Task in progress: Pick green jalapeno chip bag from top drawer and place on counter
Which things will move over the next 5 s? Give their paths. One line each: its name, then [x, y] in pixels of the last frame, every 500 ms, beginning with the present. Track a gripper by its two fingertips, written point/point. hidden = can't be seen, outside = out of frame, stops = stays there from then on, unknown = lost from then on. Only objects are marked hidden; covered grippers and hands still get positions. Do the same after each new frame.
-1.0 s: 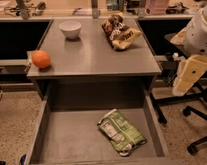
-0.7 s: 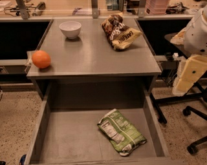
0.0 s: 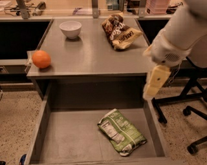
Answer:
green jalapeno chip bag: [122, 132] [122, 132] [122, 132] [122, 132] [122, 132] [122, 132] [121, 131] [121, 129] [119, 129] [121, 121] [124, 112]
robot gripper: [147, 98]/[144, 54] [130, 123]/[129, 81] [129, 140]/[127, 99] [123, 140]/[124, 101] [112, 142]/[119, 108] [108, 139]/[117, 111] [107, 137]/[116, 117] [108, 132]/[113, 124] [108, 128]/[111, 124] [112, 119]/[113, 115] [115, 110]/[115, 105]

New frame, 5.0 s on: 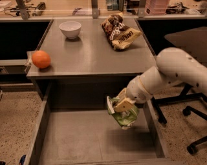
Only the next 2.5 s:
green jalapeno chip bag: [124, 112] [124, 89] [126, 72] [127, 57] [125, 52] [123, 51]
robot gripper: [115, 110]/[115, 105] [117, 89]/[117, 84] [119, 71]/[118, 67] [120, 56]/[119, 52] [119, 51]/[119, 43] [118, 50]/[118, 38]

